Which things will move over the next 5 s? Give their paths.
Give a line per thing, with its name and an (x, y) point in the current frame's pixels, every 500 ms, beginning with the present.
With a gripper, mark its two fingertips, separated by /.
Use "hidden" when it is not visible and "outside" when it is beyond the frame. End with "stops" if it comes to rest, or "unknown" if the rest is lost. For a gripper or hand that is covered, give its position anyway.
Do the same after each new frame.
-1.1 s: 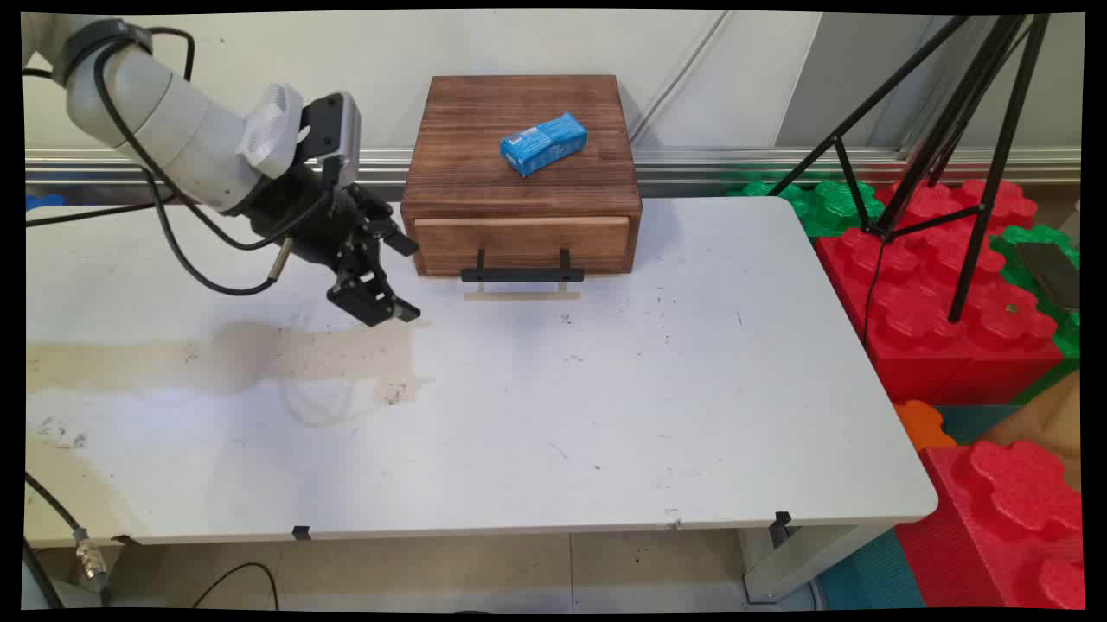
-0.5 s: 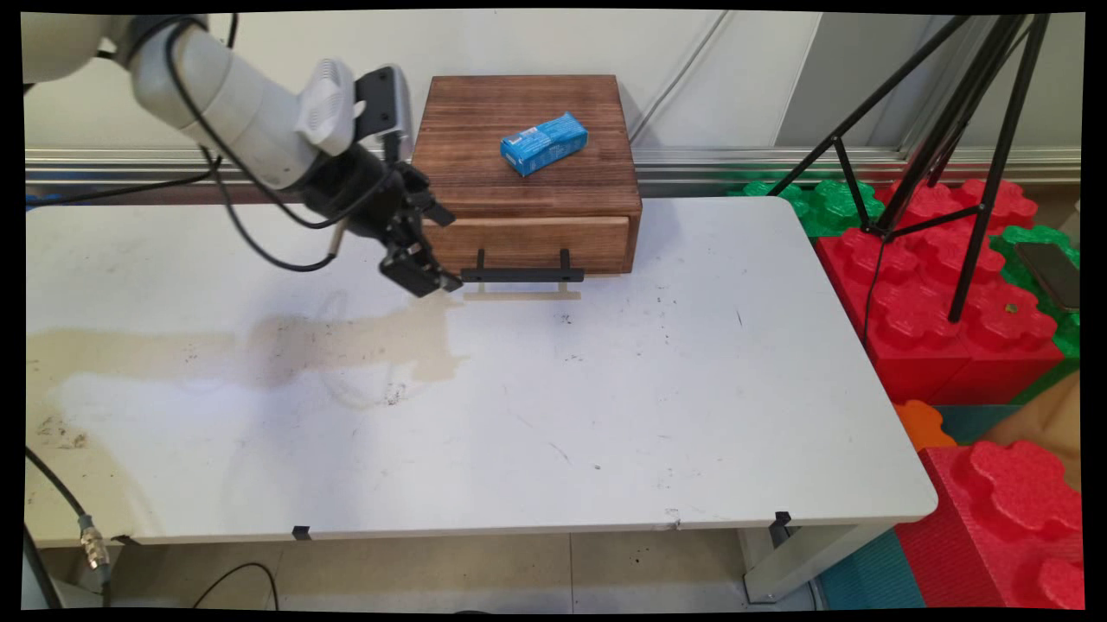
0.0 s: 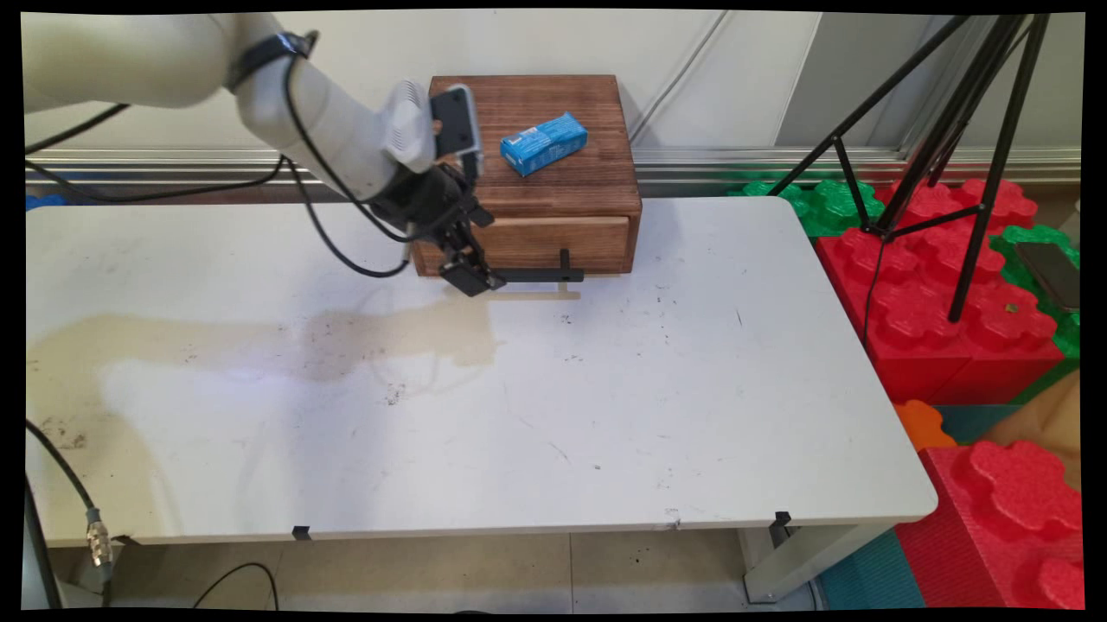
wooden drawer with black handle: (522, 183) (522, 183) (522, 183) (522, 183) (522, 184) (522, 193) (522, 207) (522, 221) (522, 235) (522, 251) (522, 268)
black robot gripper: (491, 219)/(503, 282) (511, 234)/(526, 293) (524, 250)/(540, 304) (532, 260)/(546, 312) (538, 271)/(552, 323) (538, 286)/(552, 339) (535, 304)/(547, 361) (531, 323)/(543, 382) (528, 342)/(538, 404) (522, 362)/(532, 429) (518, 385)/(528, 453)

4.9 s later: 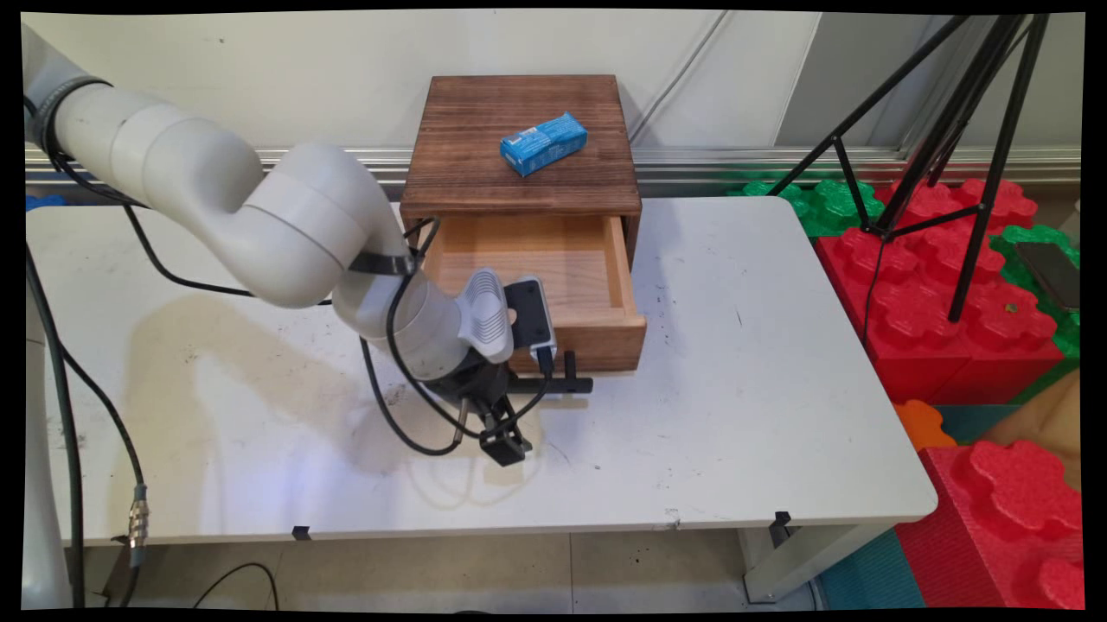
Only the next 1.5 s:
wooden drawer with black handle: (522, 264) (522, 279) (522, 295) (522, 306)
black robot gripper: (519, 380)/(529, 447) (516, 398)/(526, 467) (512, 419)/(522, 491) (510, 434)/(519, 508)

